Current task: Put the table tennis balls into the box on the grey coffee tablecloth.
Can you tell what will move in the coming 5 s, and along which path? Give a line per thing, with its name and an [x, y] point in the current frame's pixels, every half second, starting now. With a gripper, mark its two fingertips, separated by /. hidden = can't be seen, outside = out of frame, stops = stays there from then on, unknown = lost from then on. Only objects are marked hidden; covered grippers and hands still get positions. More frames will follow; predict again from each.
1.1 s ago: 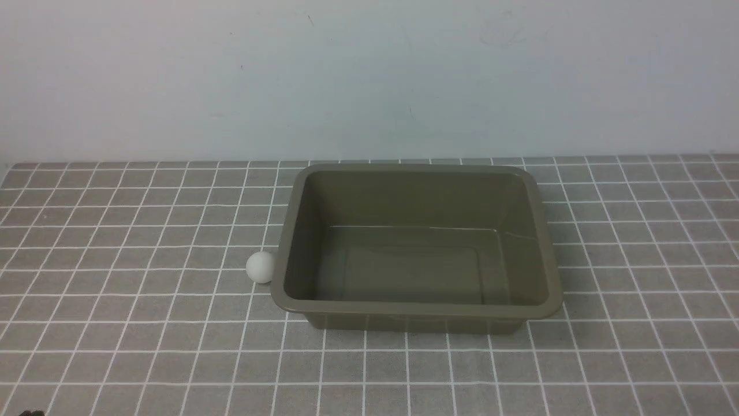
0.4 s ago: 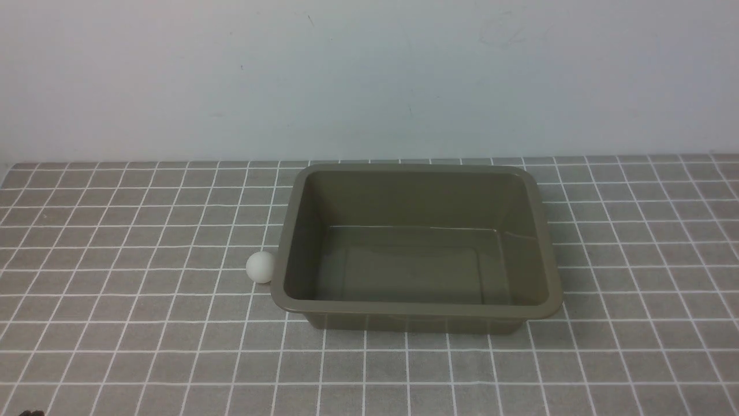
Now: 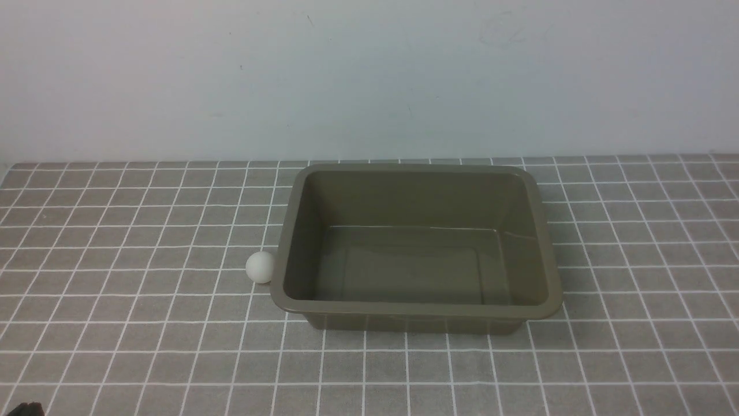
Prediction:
white table tennis ball: [261, 267] [261, 267] [261, 267] [261, 267] [260, 267] [257, 265] hidden [358, 245] [389, 284] [414, 293] [438, 302]
robot's left gripper: outside outside [96, 292]/[96, 292] [219, 253]/[219, 253] [237, 245]/[270, 251] [245, 267]/[275, 271] [249, 209]/[275, 215] [327, 187]/[368, 199] [141, 54]/[141, 54] outside outside

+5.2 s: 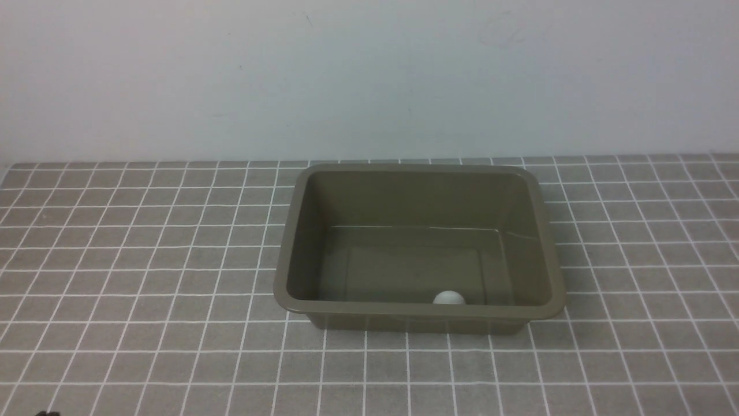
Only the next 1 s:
white table tennis ball: [449, 306] [467, 308] [466, 308]

